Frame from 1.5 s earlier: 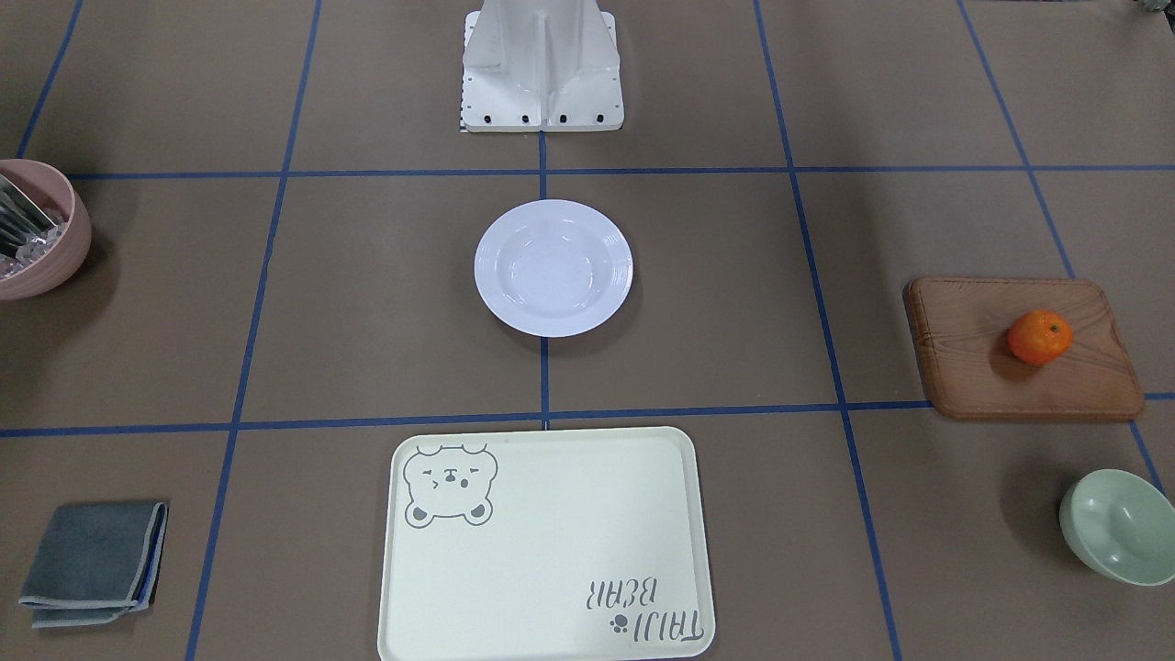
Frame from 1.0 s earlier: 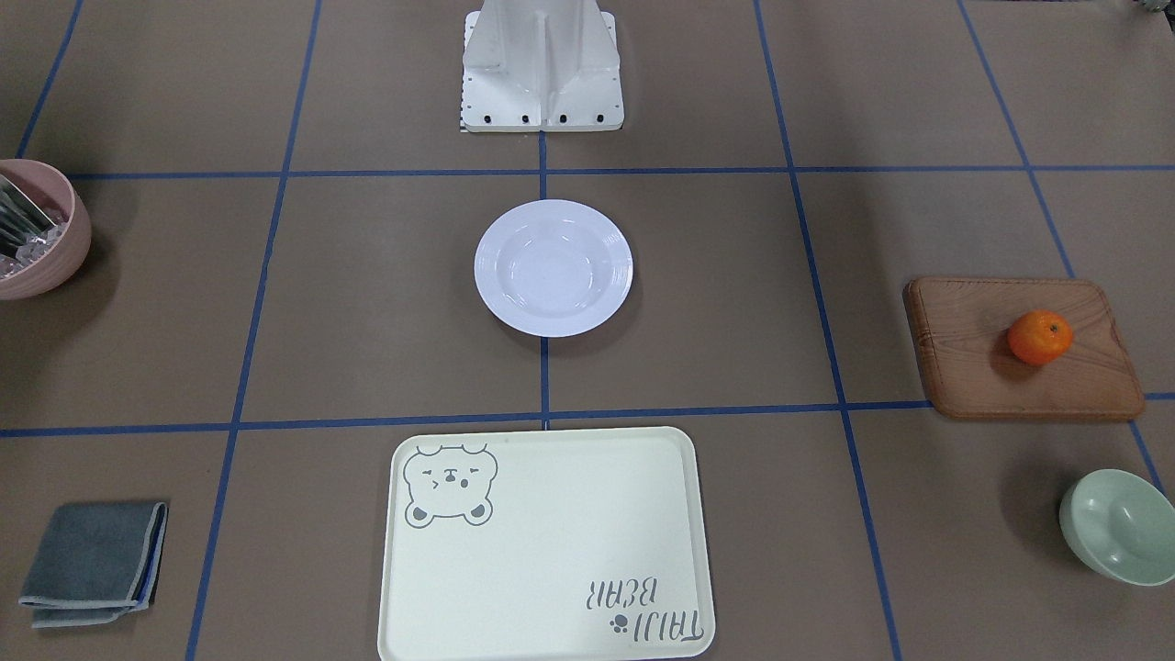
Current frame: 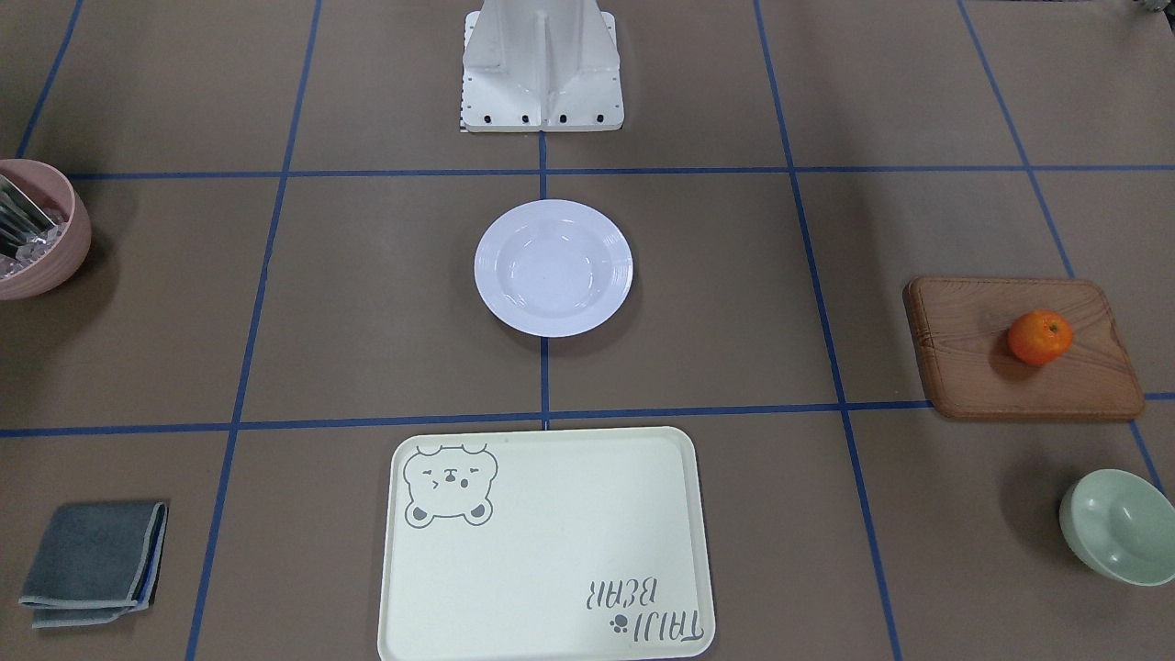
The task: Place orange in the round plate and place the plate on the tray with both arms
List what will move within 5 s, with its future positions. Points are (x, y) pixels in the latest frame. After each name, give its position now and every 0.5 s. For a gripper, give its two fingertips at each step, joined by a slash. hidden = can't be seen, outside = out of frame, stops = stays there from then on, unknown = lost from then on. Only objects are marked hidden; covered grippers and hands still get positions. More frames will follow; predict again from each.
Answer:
orange: (1039, 336) (1039, 336) (1039, 336) (1039, 336) (1039, 336) (1039, 336) (1039, 336) (1039, 336) (1039, 336) (1032, 334) (999, 329)
robot's left gripper: outside outside outside outside/(1120, 307) (1130, 321)/(1070, 327) (1103, 329)/(1043, 335) (1090, 331)/(1030, 337) (1077, 332)/(1018, 337) (1068, 338)/(1010, 342) (1054, 341)/(1008, 344) (1030, 331)/(981, 334)

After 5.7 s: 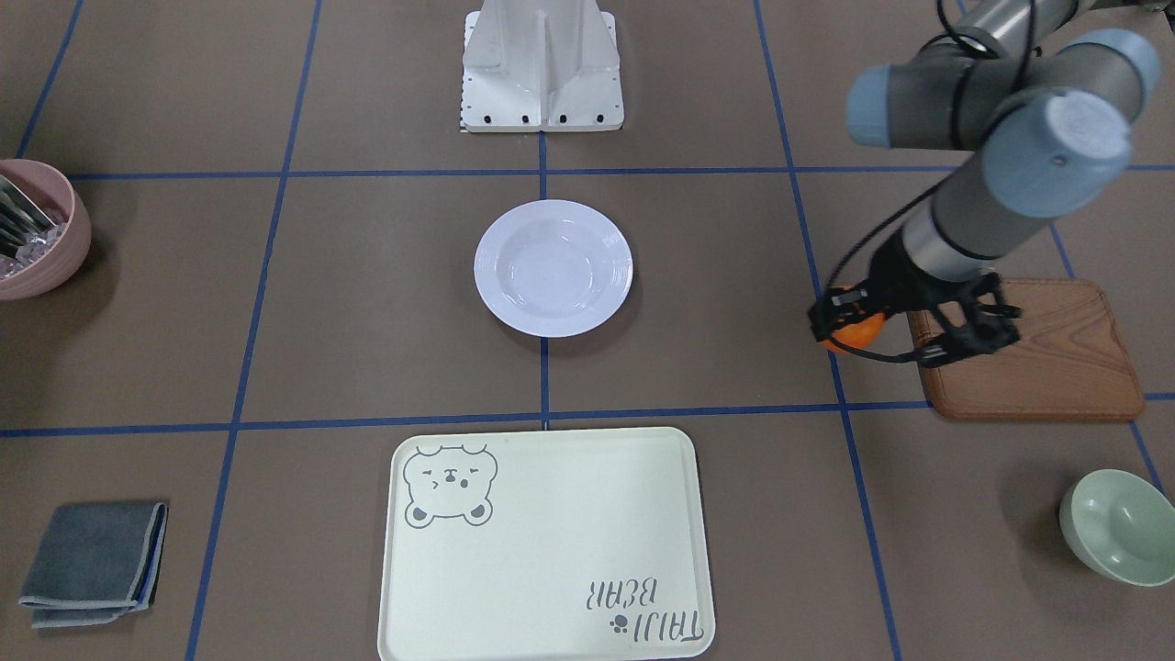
orange: (854, 323) (709, 292) (571, 263) (566, 267) stops
robot's left gripper: (787, 298)/(738, 313) (630, 240)/(585, 255) (592, 257)/(550, 272) (596, 260)/(542, 277) (609, 242)/(548, 257) (676, 240)/(611, 255) (726, 257)/(662, 276) (795, 283)/(730, 304) (881, 310)/(810, 328) (920, 324)/(846, 343) (930, 330)/(856, 351)
robot's right gripper: outside outside outside outside outside outside (217, 292)/(151, 290) (372, 272)/(321, 277) (450, 253)/(409, 269) (484, 242)/(446, 262) (492, 250)/(456, 268)

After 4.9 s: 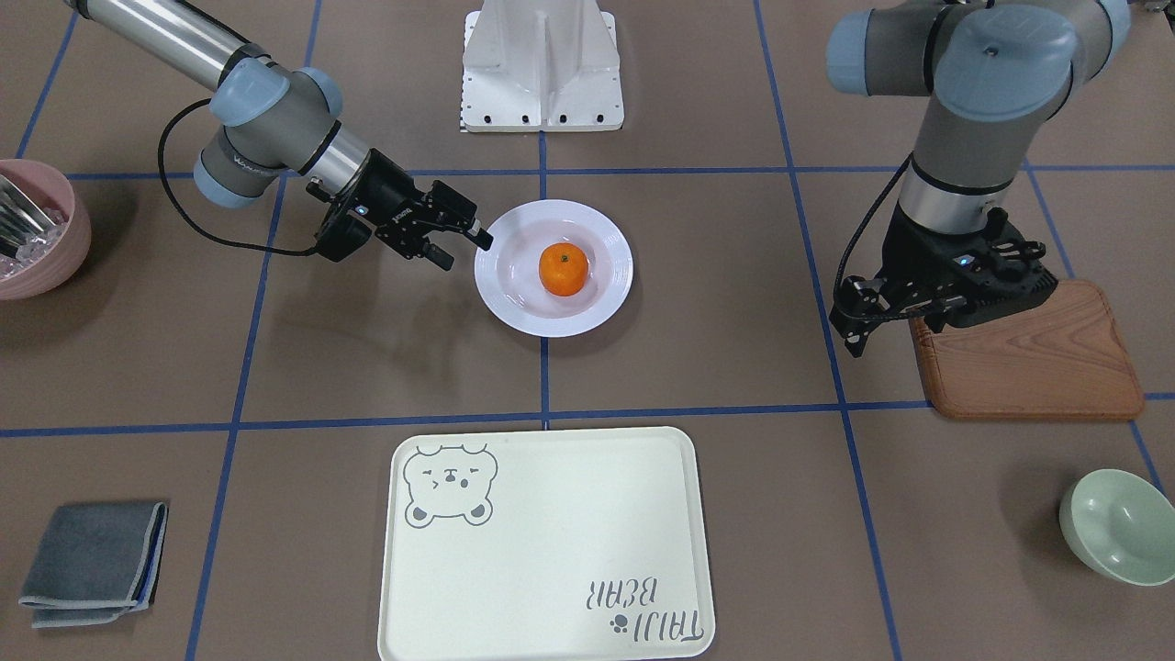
orange: (564, 270) (564, 270) (565, 270) (566, 270) (567, 270) (569, 270) (570, 270) (575, 271) (589, 273) (608, 278) (629, 286)
white round plate: (553, 268) (553, 268) (554, 268) (556, 268) (558, 268) (560, 269) (561, 269) (566, 270) (580, 271) (596, 271) (612, 271)
robot's right gripper: (491, 248)/(454, 267) (499, 256)/(462, 273) (511, 256)/(475, 272) (524, 252)/(488, 269) (534, 253)/(497, 270) (539, 256)/(503, 272) (539, 258)/(503, 273) (545, 262)/(508, 277) (556, 260)/(522, 273) (565, 262)/(543, 270) (569, 264)/(567, 265)

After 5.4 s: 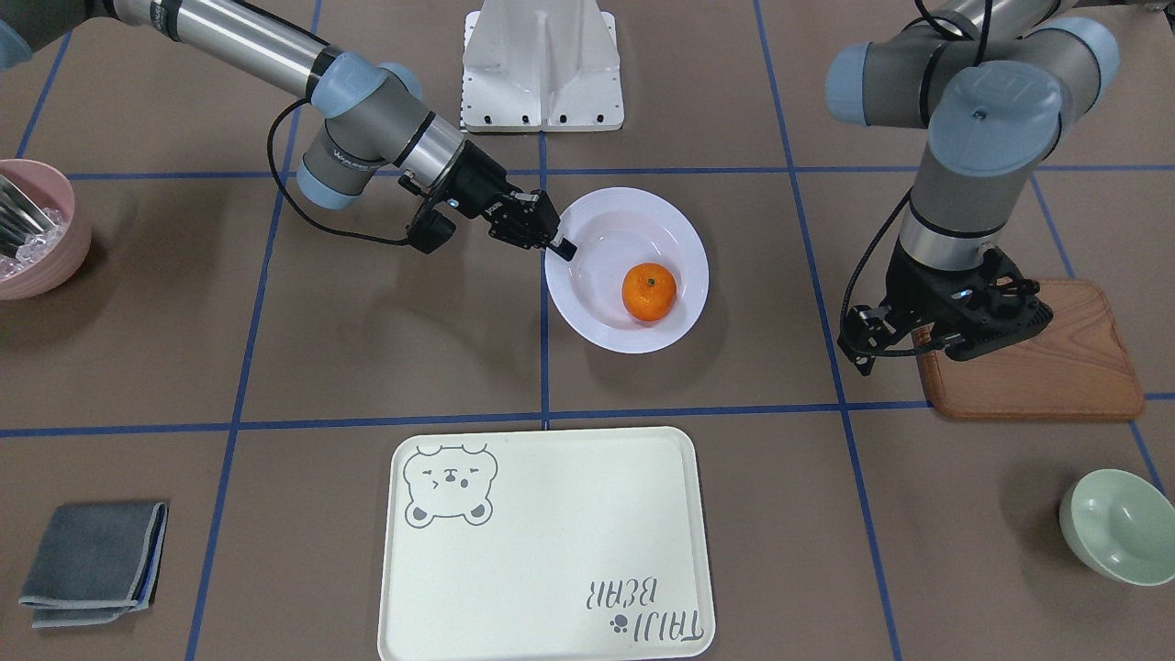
orange: (648, 292) (633, 359) (617, 427) (600, 498) (583, 569) (576, 578) (571, 574) stops
white round plate: (626, 270) (610, 335) (594, 400) (579, 469) (564, 538) (560, 549) stops
robot's left gripper: (935, 343)/(863, 367) (935, 347)/(864, 371) (933, 352)/(862, 377) (934, 359)/(864, 383) (933, 363)/(863, 387) (933, 364)/(863, 388) (934, 364)/(864, 389) (975, 364)/(896, 378) (1121, 347)/(1035, 348) outside outside
robot's right gripper: (575, 259)/(573, 260) (565, 298)/(563, 299) (524, 426)/(522, 426) (517, 509)/(514, 508) (515, 512)/(512, 511) (499, 490)/(470, 478) (418, 456)/(355, 442) (205, 440)/(125, 436) outside outside outside

